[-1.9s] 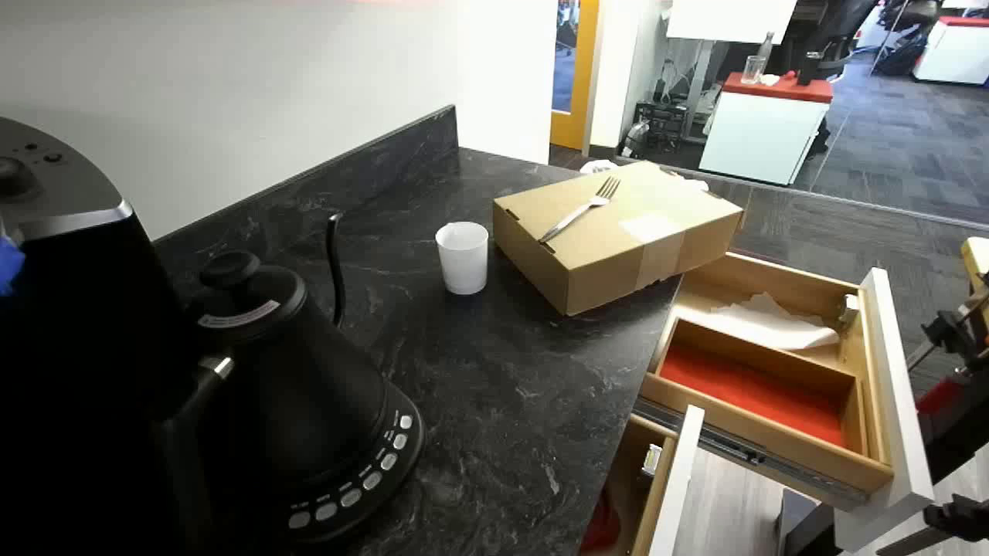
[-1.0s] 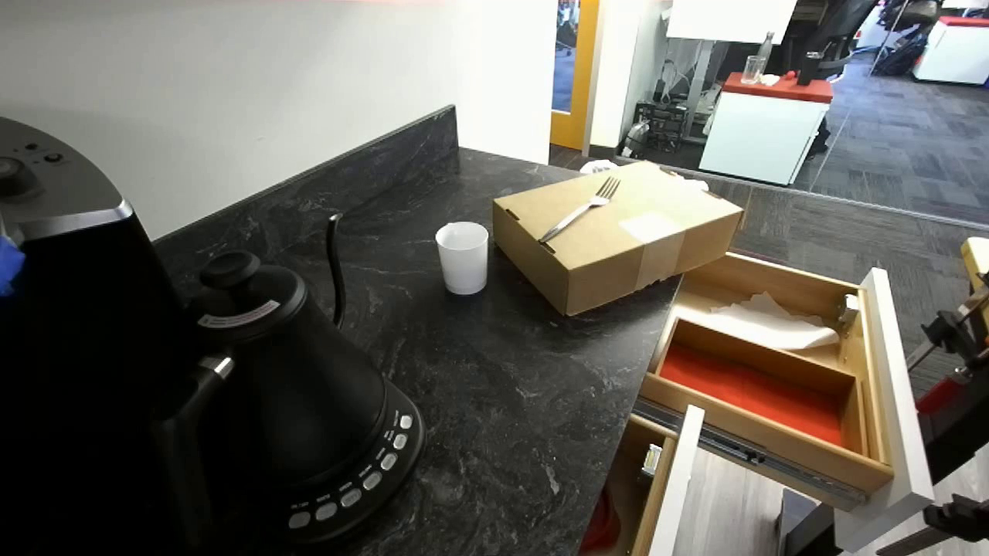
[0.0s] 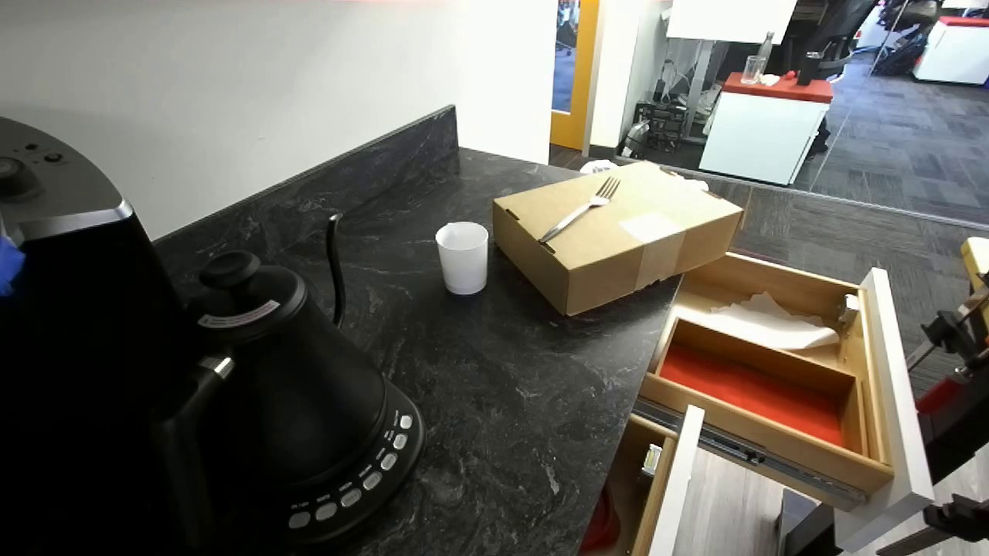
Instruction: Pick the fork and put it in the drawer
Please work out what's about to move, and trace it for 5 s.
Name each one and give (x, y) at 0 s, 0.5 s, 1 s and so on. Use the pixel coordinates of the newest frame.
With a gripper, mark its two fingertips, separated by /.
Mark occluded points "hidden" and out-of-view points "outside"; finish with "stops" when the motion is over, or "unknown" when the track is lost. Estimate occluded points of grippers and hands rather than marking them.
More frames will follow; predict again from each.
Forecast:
gripper: outside outside outside outside (863, 113)/(899, 132) (786, 85)/(801, 102) (760, 93)/(772, 111) (739, 87)/(748, 105) (691, 74)/(696, 90) (638, 99)/(639, 122) (633, 124)/(637, 152)

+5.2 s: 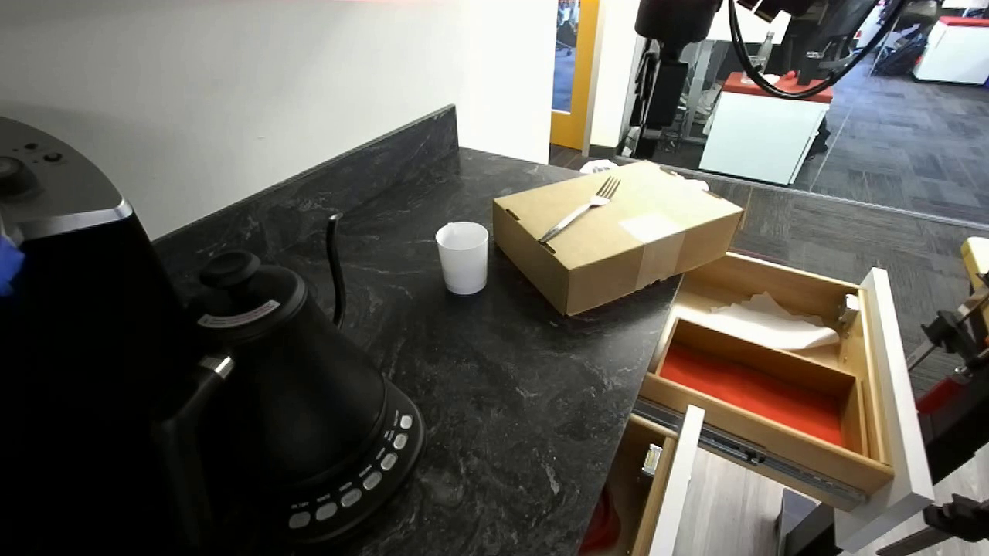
gripper: (636, 127)/(642, 156) (642, 139)/(667, 171) (643, 139)/(680, 172) (636, 150)/(690, 176) (639, 161)/(704, 180) (639, 161)/(705, 180) (628, 162)/(691, 180) (577, 155)/(632, 173) (533, 177)/(581, 196) (525, 184)/(573, 198) (540, 183)/(589, 191)

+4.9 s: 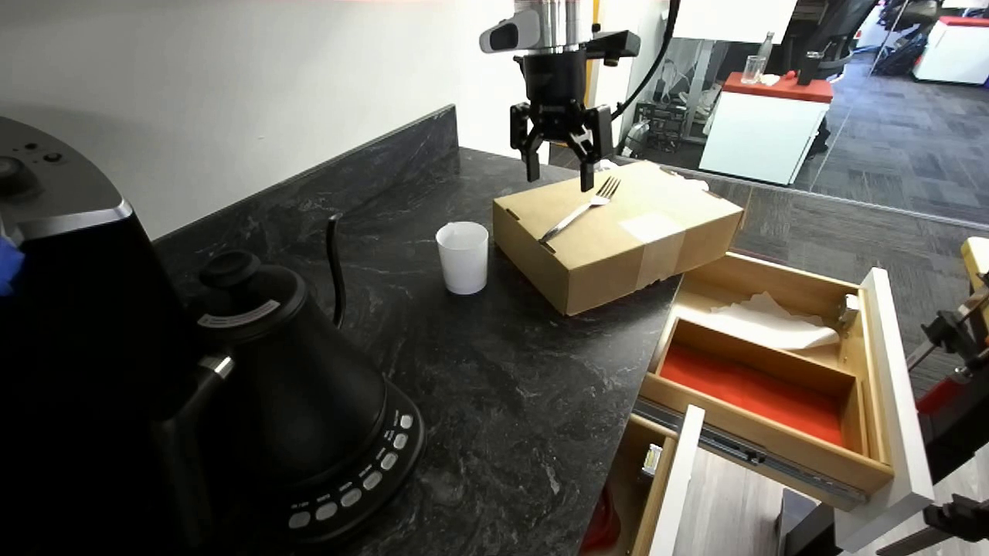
gripper: (536, 181)/(585, 190) (543, 188)/(593, 195) (558, 195)/(612, 200) (573, 186)/(631, 194) (572, 193)/(628, 204) (555, 184)/(608, 201) (552, 194)/(603, 215) (552, 201)/(602, 222) (564, 215)/(589, 226) (573, 221)/(579, 223) (573, 214)/(579, 216)

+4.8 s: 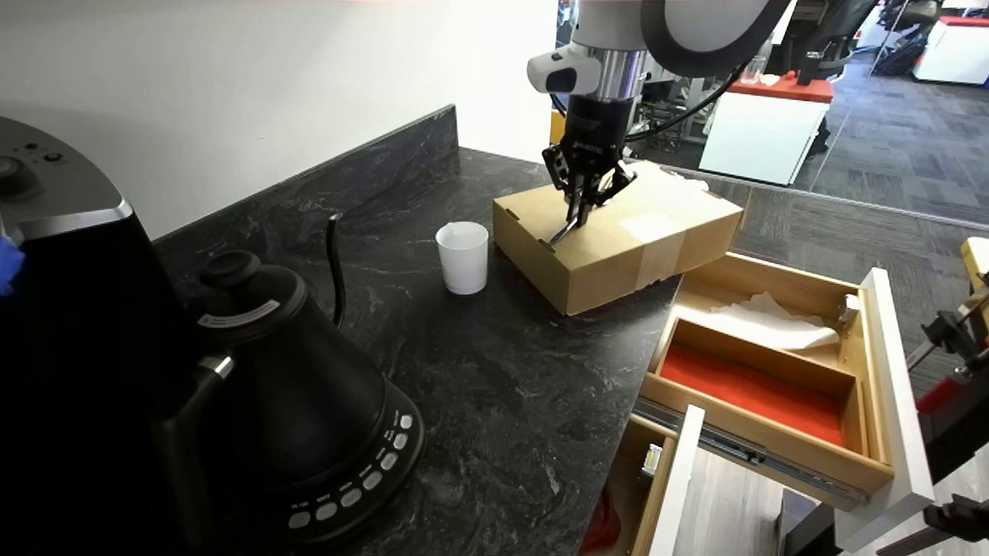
silver fork: (583, 213) (582, 208) (606, 210) (665, 216) (715, 208) (757, 208) (786, 235) (810, 266) (829, 285) (838, 299) (834, 309)
gripper: (573, 220)/(579, 222) (574, 204)/(580, 206) (593, 219)/(600, 221) (668, 229)/(676, 228) (728, 215)/(734, 212) (769, 217)/(773, 212) (798, 246)/(801, 240) (817, 276)/(819, 269) (840, 297)/(842, 291) (846, 310)/(847, 304) (840, 324)/(841, 318)

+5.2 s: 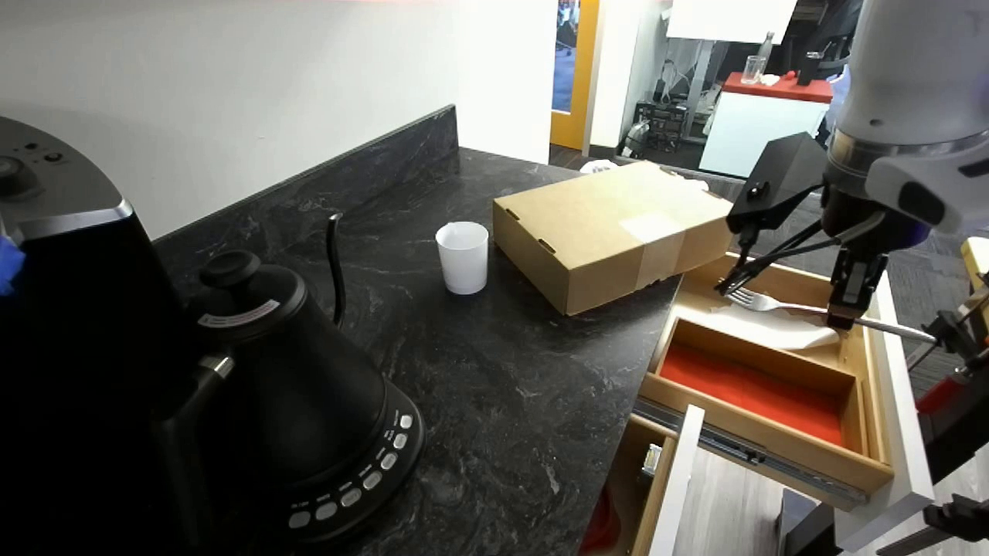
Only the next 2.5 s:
silver fork: (831, 314) (816, 297) (800, 280) (802, 295) (797, 314) (745, 394)
gripper: (836, 324)/(837, 318) (821, 292)/(824, 287) (812, 291)/(815, 285) (813, 307)/(815, 301) (813, 316)/(816, 308) (808, 325)/(821, 295)

